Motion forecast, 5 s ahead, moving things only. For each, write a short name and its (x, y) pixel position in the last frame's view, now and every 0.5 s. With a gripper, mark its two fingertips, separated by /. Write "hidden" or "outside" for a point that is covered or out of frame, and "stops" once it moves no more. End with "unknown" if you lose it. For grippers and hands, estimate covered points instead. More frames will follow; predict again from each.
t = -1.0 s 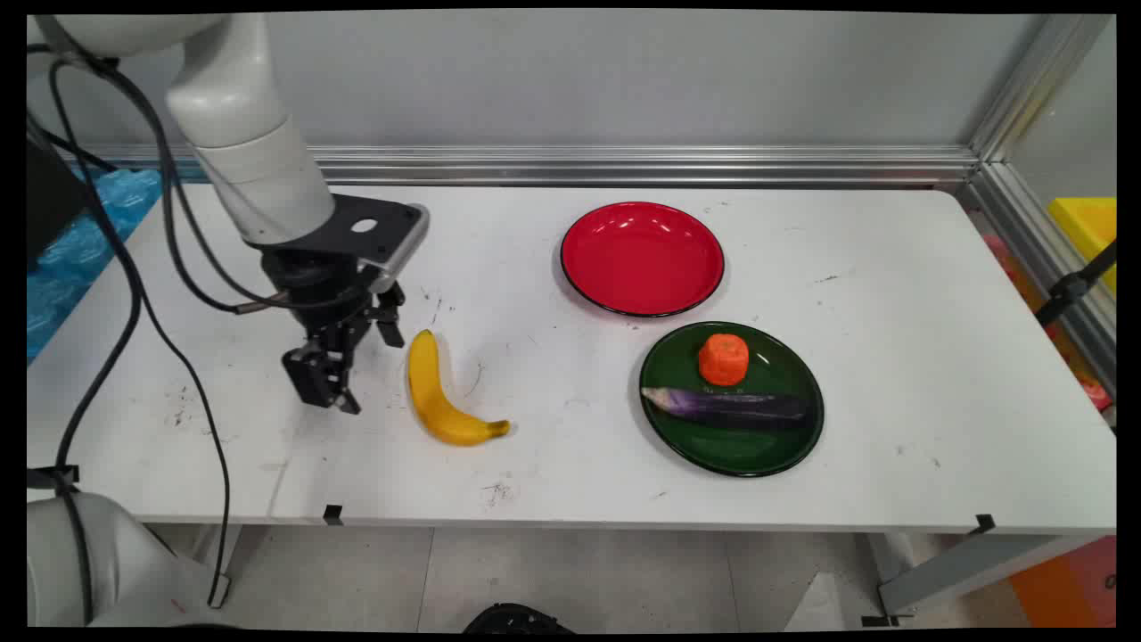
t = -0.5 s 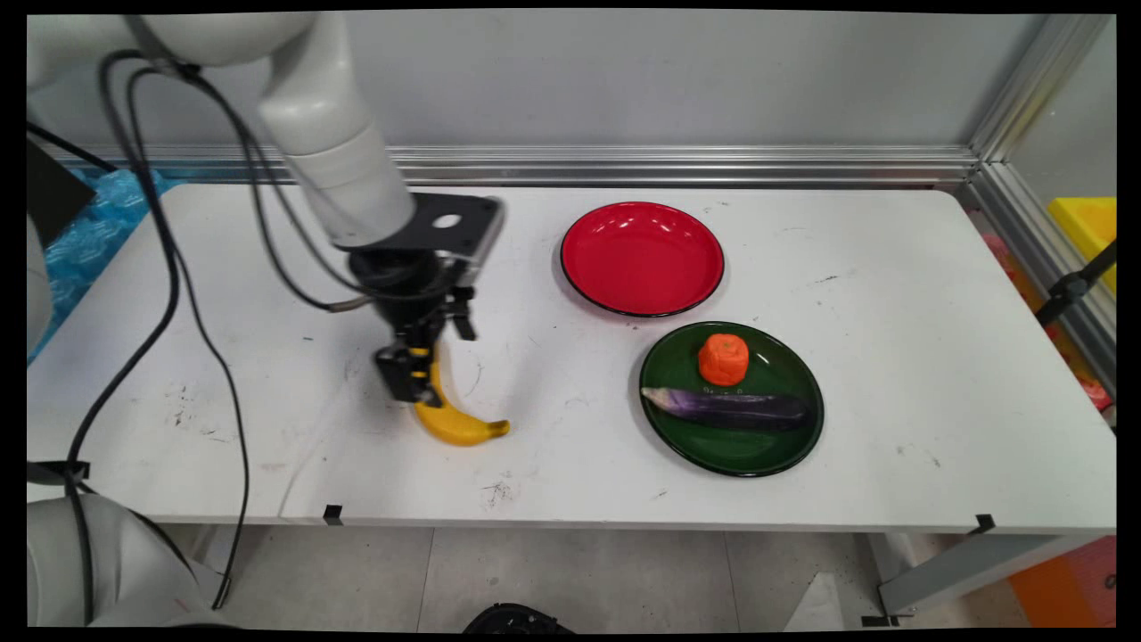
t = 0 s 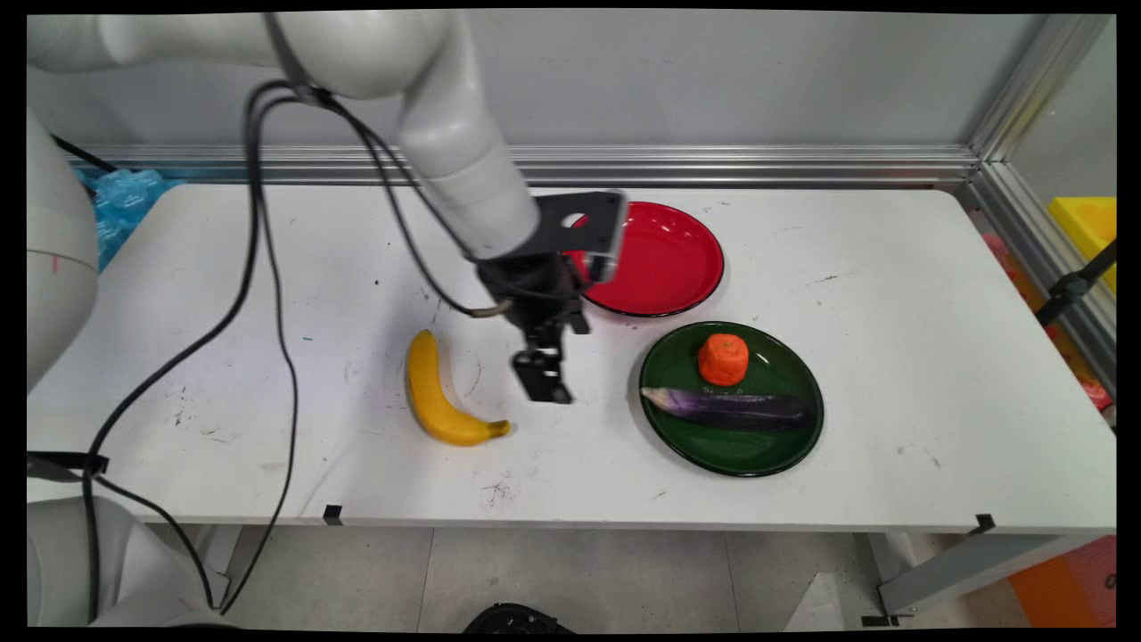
purple eggplant: (729, 408) (729, 408) (729, 408) (729, 408) (736, 402) (748, 387) (761, 336) (730, 274) (692, 243) (668, 237) (657, 239)
black robot gripper: (563, 399)/(583, 332) (641, 416)/(653, 346) (688, 433)/(696, 367) (706, 437)/(710, 383) (715, 425)/(718, 384) (725, 407)/(729, 373) (736, 352)/(740, 320) (707, 290)/(712, 260) (669, 255)/(674, 228) (645, 248)/(650, 223) (635, 249)/(640, 224)

